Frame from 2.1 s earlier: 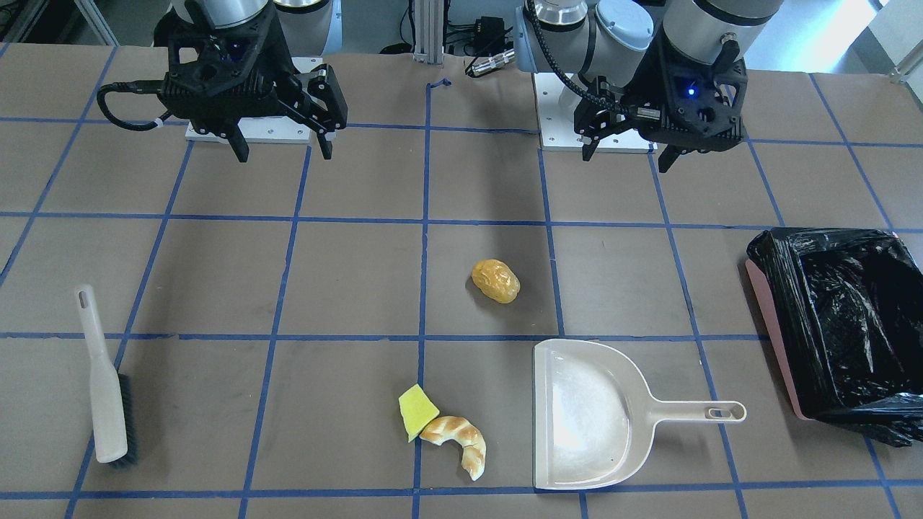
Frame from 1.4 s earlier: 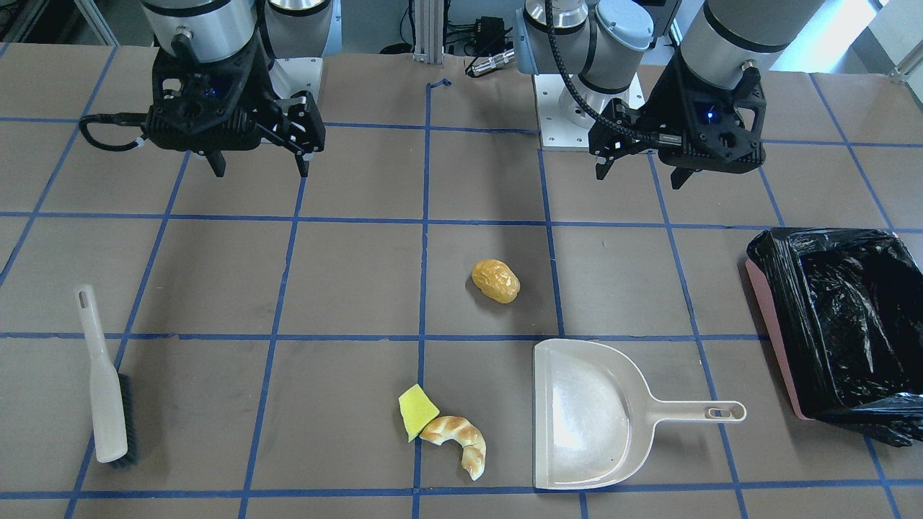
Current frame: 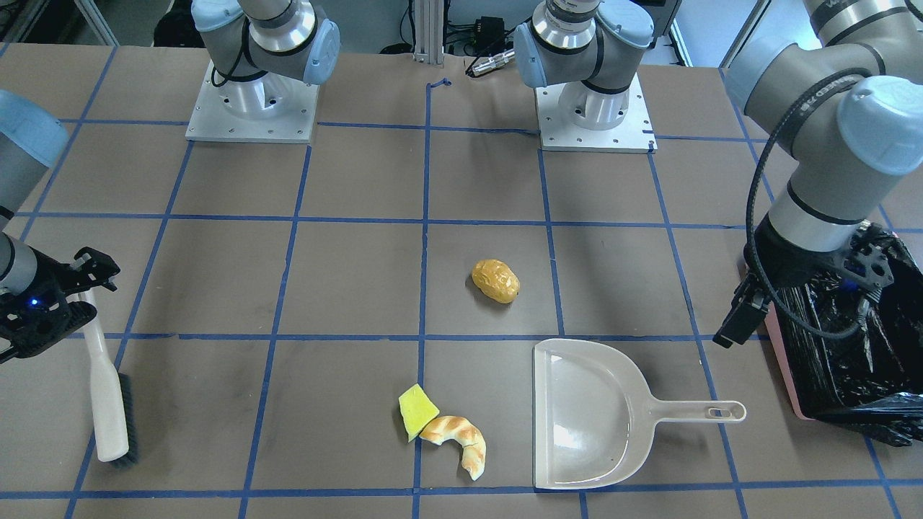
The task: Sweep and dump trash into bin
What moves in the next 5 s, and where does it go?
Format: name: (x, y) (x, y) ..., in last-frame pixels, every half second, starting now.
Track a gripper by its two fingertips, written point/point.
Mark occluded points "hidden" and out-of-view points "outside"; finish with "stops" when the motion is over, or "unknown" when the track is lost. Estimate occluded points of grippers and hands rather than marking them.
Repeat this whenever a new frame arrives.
white hand brush: (105, 385) (105, 385) (110, 383) (116, 380) (121, 378) (148, 377) (213, 373) (284, 356) (353, 347) (390, 355) (404, 369)
beige dustpan: (609, 414) (609, 414) (609, 414) (609, 414) (608, 414) (606, 421) (601, 432) (586, 437) (574, 440) (580, 441) (595, 442)
robot's left gripper: (739, 299)/(720, 343) (734, 345)/(740, 401) (704, 366)/(715, 422) (696, 387)/(708, 443) (694, 395)/(707, 450) (694, 418)/(699, 439) (694, 421)/(698, 443) (672, 428)/(675, 449) (661, 438)/(664, 459) (660, 439)/(663, 460) (686, 440)/(689, 461)
robot's right gripper: (112, 288)/(53, 324) (112, 294)/(56, 327) (115, 302)/(61, 331) (104, 312)/(79, 325) (97, 312)/(80, 321) (128, 295)/(109, 301) (223, 285)/(204, 286) (303, 270)/(286, 268) (384, 264)/(368, 261) (429, 278)/(414, 273) (440, 294)/(425, 290)

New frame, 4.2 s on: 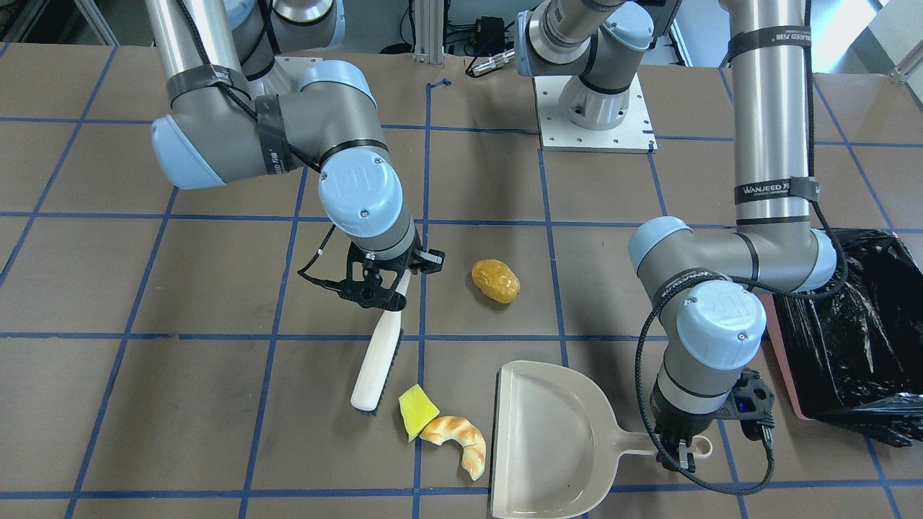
white hand brush: (382, 347) (396, 361) (407, 372) (411, 376) (453, 384) (499, 393) (513, 392) (474, 376) (444, 339) (419, 293) (402, 251)
beige dustpan: (571, 440) (587, 441) (595, 440) (586, 433) (584, 433) (582, 434) (580, 434) (576, 434) (592, 415) (616, 387) (634, 358)
yellow sponge piece: (417, 411) (420, 413) (424, 415) (429, 420) (475, 426) (524, 431) (547, 433) (525, 430) (535, 410) (561, 382) (580, 354)
croissant: (459, 441) (461, 442) (466, 444) (474, 447) (511, 452) (552, 458) (573, 461) (562, 461) (574, 442) (597, 414) (614, 385)
robot's left gripper: (660, 439)/(663, 460) (667, 441)/(670, 462) (685, 436)/(688, 458) (677, 434)/(678, 455) (675, 434)/(677, 456) (674, 435)/(676, 456) (674, 437)/(675, 458) (673, 439)/(674, 460) (650, 439)/(651, 460) (699, 423)/(702, 444) (725, 360)/(727, 379)
robot's right gripper: (413, 268)/(398, 264) (435, 285)/(421, 281) (442, 298)/(427, 294) (446, 302)/(431, 298) (489, 311)/(474, 310) (534, 308)/(519, 309) (520, 301)/(504, 301) (482, 285)/(466, 285) (440, 250)/(424, 248) (416, 210)/(401, 208) (427, 167)/(413, 163)

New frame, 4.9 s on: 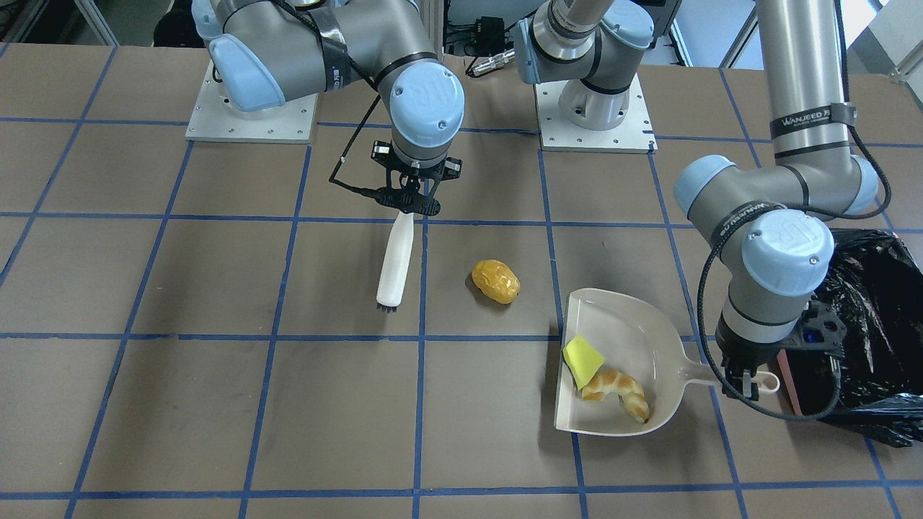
white hand brush: (398, 254) (423, 235) (448, 217) (489, 240) (529, 263) (545, 285) (473, 300) (401, 316) (319, 332) (225, 347) (131, 363)
beige dustpan: (636, 363) (621, 328) (606, 294) (604, 299) (602, 304) (602, 309) (612, 314) (623, 318) (669, 313) (769, 295) (868, 277)
yellow sponge piece: (583, 359) (569, 327) (556, 296) (575, 295) (595, 295) (612, 295) (621, 298) (629, 301) (635, 303) hidden hidden
croissant: (616, 391) (601, 354) (587, 319) (590, 323) (592, 327) (596, 331) (603, 336) (610, 340) (656, 336) (758, 318) (861, 300)
golden-brown potato: (495, 281) (495, 281) (496, 281) (528, 283) (560, 284) (587, 286) (592, 287) (598, 289) (644, 283) (748, 265) (853, 248)
robot's left gripper: (726, 372)/(727, 391) (702, 314)/(704, 332) (685, 296)/(686, 311) (677, 298)/(679, 312) (681, 300)/(685, 315) (678, 301)/(680, 316) (678, 305)/(681, 320) (684, 311)/(688, 327) (748, 315)/(756, 333) (867, 302)/(881, 321) outside
robot's right gripper: (423, 175)/(409, 171) (448, 144)/(435, 139) (475, 151)/(462, 147) (500, 176)/(487, 173) (548, 200)/(534, 198) (575, 208)/(561, 207) (539, 208)/(524, 207) (467, 221)/(452, 218) (325, 245)/(307, 243) (170, 263)/(150, 262) (118, 291)/(101, 291)

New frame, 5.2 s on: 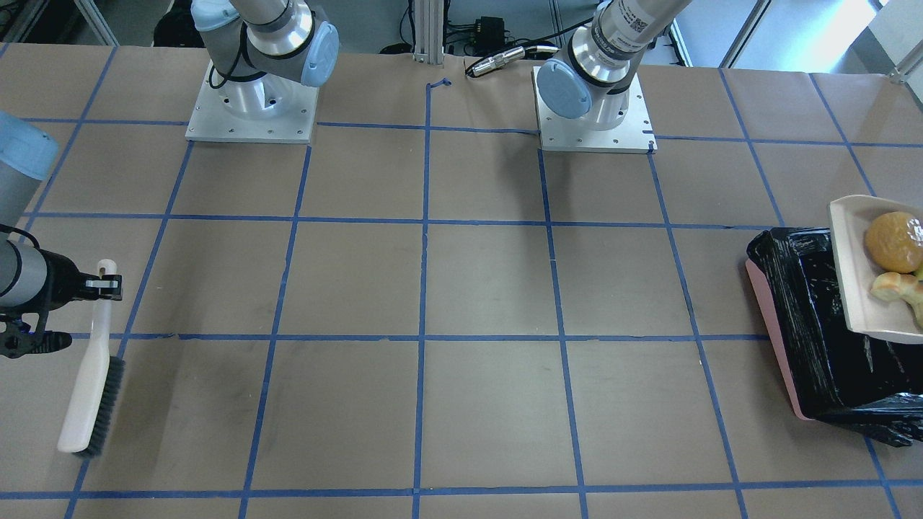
beige dustpan: (909, 270) (914, 291) (920, 312) (922, 325) (919, 330) (916, 336) (917, 333) (922, 316) (850, 341) (767, 367) (676, 392)
yellow sponge piece: hidden hidden hidden (904, 331) (888, 330) (872, 328) (865, 328) (871, 329) (871, 328) (871, 327) hidden
croissant: (903, 293) hidden hidden hidden hidden hidden (837, 293) (834, 311) (834, 311) (834, 311) hidden
golden-brown potato: (896, 241) (906, 267) (917, 293) (904, 303) (865, 295) (825, 286) (800, 281) stops
robot's left gripper: outside outside outside outside outside outside outside outside outside (894, 397)/(897, 419) (770, 410)/(773, 432)
robot's right gripper: (119, 295)/(102, 295) (123, 300)/(106, 301) (121, 306)/(103, 307) (132, 314)/(74, 314) (91, 296)/(21, 296) (96, 209)/(8, 213) (202, 148)/(114, 145) (236, 140)/(151, 140) (213, 157)/(123, 163) (195, 162)/(105, 168) (203, 162)/(117, 164)

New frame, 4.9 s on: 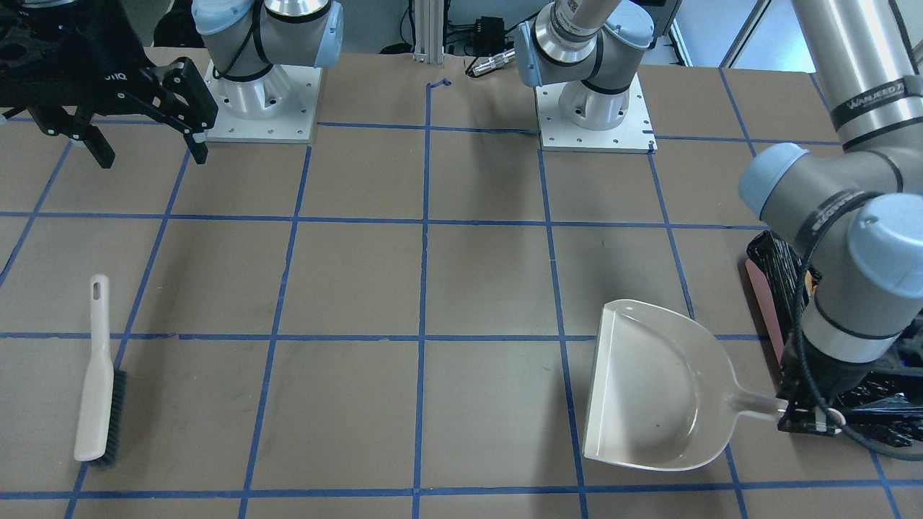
beige dustpan: (679, 389) (655, 408) (631, 427) (616, 432) (611, 423) stops
robot's left gripper: (785, 407)/(788, 429) (731, 426)/(734, 448) (711, 432)/(715, 453) (703, 426)/(708, 447) (693, 416)/(697, 436) (698, 413)/(701, 435) (697, 406)/(701, 438) (709, 384)/(704, 421) (792, 352)/(749, 385) (759, 305)/(696, 327) (740, 244)/(676, 263)
robot's right gripper: (202, 162)/(115, 165) (204, 162)/(119, 164) (205, 163)/(120, 165) (210, 165)/(126, 168) stops

